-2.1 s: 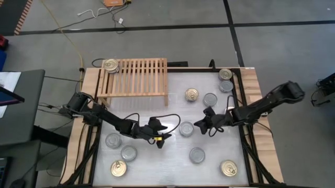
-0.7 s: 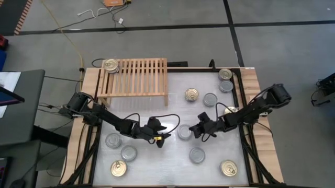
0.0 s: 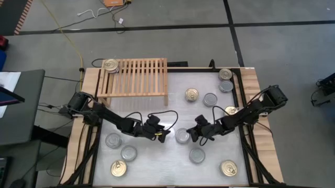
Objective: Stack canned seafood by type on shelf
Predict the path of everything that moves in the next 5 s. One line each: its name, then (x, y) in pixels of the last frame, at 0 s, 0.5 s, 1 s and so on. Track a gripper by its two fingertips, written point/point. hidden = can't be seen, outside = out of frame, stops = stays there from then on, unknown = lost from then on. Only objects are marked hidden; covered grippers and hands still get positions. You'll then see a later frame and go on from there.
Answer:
robot's left gripper: (166, 127)/(171, 131) (173, 134)/(177, 139) (173, 134)/(177, 139) (173, 134)/(178, 138) (173, 135)/(177, 139) (173, 136)/(177, 139) (174, 137)/(178, 140) (174, 138)/(179, 141) (174, 141)/(180, 142) stops

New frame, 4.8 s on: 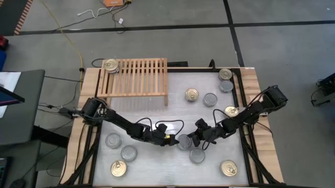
silver seafood can: (184, 142) (185, 142) (185, 142) (185, 142) (187, 142) (188, 142) (189, 142) (189, 144) (190, 141) (190, 137) (187, 125)
robot's left gripper: (173, 142)/(179, 142) (177, 142)/(182, 142) (178, 142)/(183, 142) (178, 140)/(183, 140) (182, 144)/(187, 144) (182, 141)/(187, 142) (183, 137)/(188, 137) (183, 138)/(186, 138) (184, 136)/(187, 136) (185, 133)/(187, 133) (185, 124)/(187, 125)
robot's right gripper: (188, 136)/(188, 136) (188, 136)/(189, 135) (188, 136)/(188, 135) (188, 136)/(188, 135) (189, 136)/(189, 135) (188, 136)/(189, 136) (189, 134)/(189, 134) (189, 135)/(189, 134) (193, 132)/(194, 131) (200, 128)/(202, 127) (202, 128)/(204, 127)

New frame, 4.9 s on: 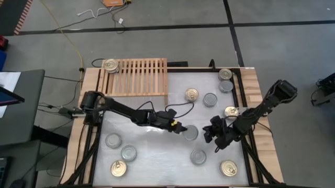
silver seafood can: (190, 133) (177, 96) (163, 69) (153, 63) (154, 65) (155, 65) (154, 66) (153, 68) stops
robot's left gripper: (185, 127)/(187, 128) (178, 98)/(180, 98) (151, 65)/(154, 63) (147, 63)/(150, 61) (148, 64)/(151, 63) (147, 65)/(151, 63) (148, 64)/(151, 62) (147, 65)/(152, 62) (145, 69)/(150, 66) (142, 65)/(148, 63) (157, 94)/(162, 99)

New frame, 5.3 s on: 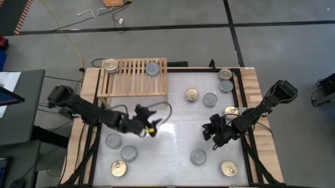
silver seafood can: (198, 157) (198, 157) (198, 157) (198, 157) (198, 157) (194, 154) (189, 152) (189, 152) (188, 152) (180, 148) (178, 138)
robot's left gripper: (158, 112)/(162, 119) (160, 124)/(165, 130) (163, 125)/(167, 131) (168, 130)/(171, 137) (172, 136)/(174, 144) (170, 136)/(173, 143) (170, 133)/(173, 140) stops
robot's right gripper: (202, 125)/(203, 124) (195, 126)/(196, 125) (200, 135)/(200, 135) (209, 152)/(210, 151) (205, 159)/(208, 156) (198, 152)/(201, 150) (184, 137)/(186, 135) (186, 144)/(188, 141) (189, 149)/(192, 144) (181, 139)/(183, 137) (179, 131)/(181, 129)

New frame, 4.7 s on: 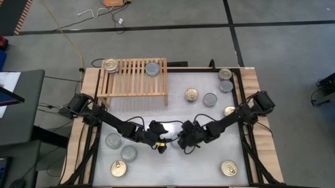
robot's right gripper: (179, 133)/(181, 131) (180, 132)/(182, 129) (196, 133)/(198, 131) (204, 131)/(206, 129) (197, 128)/(198, 126) (189, 134)/(190, 132) (183, 136)/(184, 135) (180, 137)/(182, 135) stops

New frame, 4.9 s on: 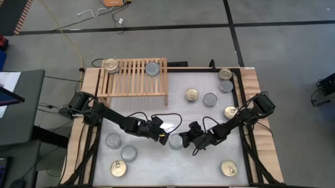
robot's left gripper: (165, 130)/(169, 134) (165, 141)/(170, 143) (172, 148)/(176, 150) (168, 144)/(173, 146) (167, 142)/(173, 144) (169, 146)/(175, 148) (170, 143)/(175, 145) (171, 144)/(177, 146) (171, 140)/(177, 143) (170, 140)/(175, 141) (168, 140)/(174, 140)

